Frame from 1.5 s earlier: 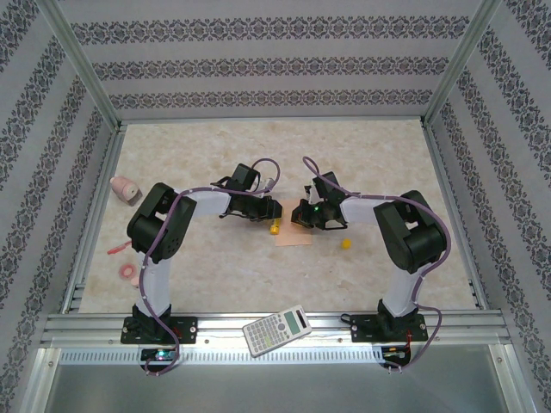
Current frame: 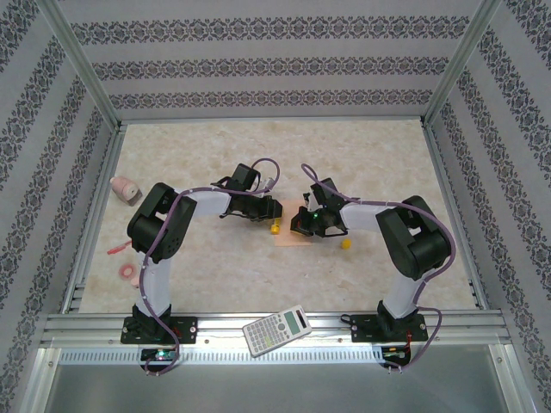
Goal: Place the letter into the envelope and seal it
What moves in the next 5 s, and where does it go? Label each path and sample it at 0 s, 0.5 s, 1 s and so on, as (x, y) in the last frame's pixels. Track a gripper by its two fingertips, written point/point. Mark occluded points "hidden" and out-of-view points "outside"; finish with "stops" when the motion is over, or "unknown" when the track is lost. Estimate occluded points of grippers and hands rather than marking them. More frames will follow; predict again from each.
yellow glue stick: (275, 224) (275, 224) (275, 224) (276, 223) (277, 221) (279, 215) (281, 202) (274, 193) (267, 178) (274, 173) (273, 170)
robot's left gripper: (278, 217)/(282, 216) (278, 216)/(282, 215) (278, 217)/(282, 216) (278, 216)/(282, 215) (278, 216)/(283, 215) (280, 210)/(285, 209) (285, 193)/(289, 193) (280, 188)/(283, 191) (267, 168)/(271, 170) (280, 166)/(281, 168) (279, 164)/(279, 166)
robot's right gripper: (291, 230)/(291, 230) (290, 223)/(291, 223) (291, 223)/(291, 223) (291, 222)/(292, 222) (299, 206)/(299, 206) (307, 199)/(307, 200) (310, 188)/(312, 189) (304, 192)/(318, 199) (287, 202)/(300, 201) (275, 198)/(280, 196) (271, 193)/(272, 189)

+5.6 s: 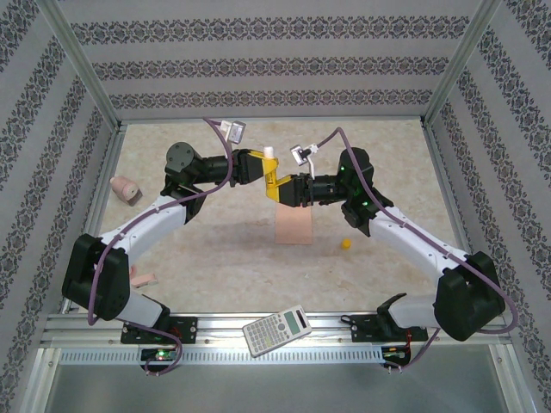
yellow glue stick: (270, 169) (270, 168) (269, 168) (268, 168) (267, 170) (263, 171) (260, 163) (262, 156) stops
robot's left gripper: (276, 161)/(276, 163) (276, 161)/(275, 163) (275, 160)/(275, 161) (272, 160)/(273, 161) (269, 162)/(273, 161) (265, 168)/(269, 167) (265, 164)/(270, 163) (265, 147)/(266, 147) (271, 147)/(269, 148) stops
robot's right gripper: (267, 193)/(267, 191) (266, 191)/(266, 190) (266, 189)/(267, 188) (266, 188)/(268, 187) (263, 189)/(267, 188) (262, 193)/(267, 192) (255, 198)/(272, 191) (299, 176)/(305, 173) (276, 183)/(278, 182) (263, 180)/(263, 178) (260, 177)/(260, 176)

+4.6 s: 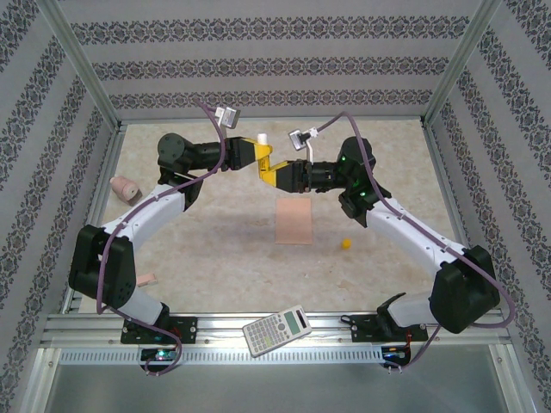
robot's left gripper: (270, 149)/(268, 150) (269, 147)/(268, 148) (269, 144)/(268, 145) (267, 148)/(268, 149) (272, 158)/(276, 158) (270, 171)/(275, 170) (272, 169)/(278, 168) (265, 152)/(269, 152) (271, 153)/(271, 155) (273, 151)/(272, 152) (273, 149)/(272, 150)
robot's right gripper: (263, 178)/(262, 176) (260, 177)/(260, 176) (261, 174)/(261, 173) (258, 177)/(260, 177) (264, 184)/(268, 183) (266, 194)/(271, 193) (259, 195)/(276, 189) (282, 175)/(295, 174) (279, 173)/(281, 171) (264, 185)/(264, 182) (263, 180)/(264, 179)

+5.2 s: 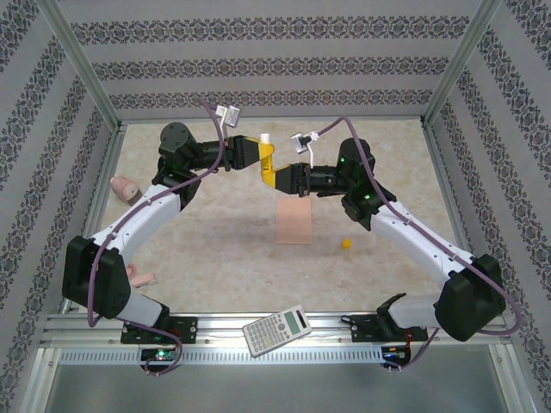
yellow glue stick: (266, 156) (264, 156) (264, 159) (266, 163) (266, 169) (255, 183) (253, 195) (252, 202) (252, 204) (252, 205) (250, 209)
yellow glue cap: (346, 244) (346, 244) (346, 244) (346, 244) (346, 244) (346, 244) (346, 244) (346, 244) (346, 244) (342, 235) (333, 215)
robot's left gripper: (273, 148)/(272, 149) (271, 148)/(271, 149) (271, 151)/(272, 152) (271, 156)/(274, 156) (270, 158)/(273, 160) (262, 175)/(265, 178) (259, 194)/(261, 197) stops
robot's right gripper: (263, 179)/(264, 178) (261, 179)/(263, 178) (259, 181)/(262, 181) (259, 184)/(264, 183) (283, 172)/(301, 169) (333, 197)/(357, 206) (346, 237)/(368, 245) (343, 236)/(360, 245) (341, 239)/(354, 245) (341, 242)/(352, 247) (343, 242)/(349, 245)

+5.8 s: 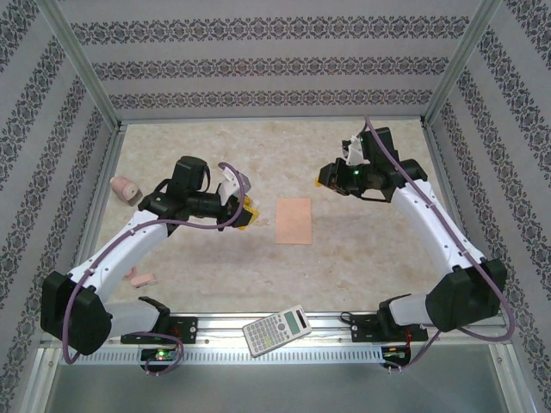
yellow glue cap: (318, 182) (303, 190) (289, 197) (277, 205) (275, 212) (274, 211) (274, 211) stops
robot's left gripper: (256, 209)/(258, 214) (260, 215)/(261, 222) (266, 216)/(266, 223) (266, 216)/(266, 223) (266, 216)/(266, 223) (266, 216)/(266, 223) (266, 217)/(267, 224) (266, 217)/(266, 224) stops
robot's right gripper: (318, 181)/(322, 183) (298, 178)/(301, 180) (284, 190)/(287, 191) (278, 203)/(281, 205) (276, 211)/(279, 212) (274, 212)/(277, 214) (273, 210)/(276, 211) (272, 210)/(275, 212) (272, 212)/(275, 213) (271, 215)/(274, 216) (271, 216)/(274, 217)

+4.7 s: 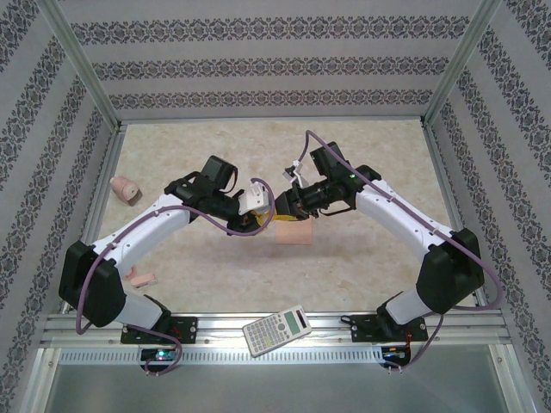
yellow glue stick: (257, 218) (257, 218) (257, 219) (257, 220) (257, 222) (255, 225) (253, 229) (252, 231) (251, 231) (253, 226) (262, 216)
yellow glue cap: (270, 213) (270, 214) (269, 216) (269, 217) (268, 219) (265, 221) (263, 224) (262, 224) (261, 224) (264, 220) (271, 209)
robot's left gripper: (265, 221)/(266, 228) (265, 222)/(266, 229) (265, 224)/(266, 230) (265, 226)/(265, 232) (264, 227)/(265, 233) (262, 228)/(263, 234) (261, 230)/(262, 236) (259, 231)/(261, 236) (257, 230)/(259, 236) (260, 227)/(262, 233) (271, 212)/(273, 219)
robot's right gripper: (271, 215)/(274, 217) (271, 216)/(274, 218) (271, 218)/(274, 220) (269, 220)/(272, 222) (267, 222)/(270, 224) (263, 224)/(266, 225) (261, 226)/(264, 228) (257, 226)/(261, 228) (255, 226)/(259, 227) (255, 224)/(262, 227) (268, 209)/(280, 215)

